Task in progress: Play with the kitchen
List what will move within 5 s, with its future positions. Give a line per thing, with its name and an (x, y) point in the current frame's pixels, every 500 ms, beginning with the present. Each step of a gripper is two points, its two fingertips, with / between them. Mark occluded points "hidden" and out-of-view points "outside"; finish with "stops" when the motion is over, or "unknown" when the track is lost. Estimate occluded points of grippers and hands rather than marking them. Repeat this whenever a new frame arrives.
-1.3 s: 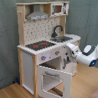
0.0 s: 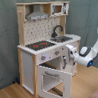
gripper: (62, 49)/(63, 56) (60, 50)/(61, 57) (57, 50)/(58, 57) (55, 50)/(57, 57) (56, 53)/(56, 53) (55, 52)/(56, 55) (55, 50)/(56, 56) (56, 51)/(56, 54) (56, 53)/(56, 53) stops

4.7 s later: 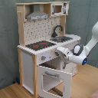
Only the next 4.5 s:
gripper: (56, 53)/(56, 53) (56, 53)/(56, 53) (56, 53)/(56, 53) (56, 53)/(56, 53) (56, 53)/(56, 53) (56, 53)/(56, 53) (56, 53)/(56, 53) (56, 53)/(56, 53) (57, 53)/(57, 53) (54, 54)/(60, 53)

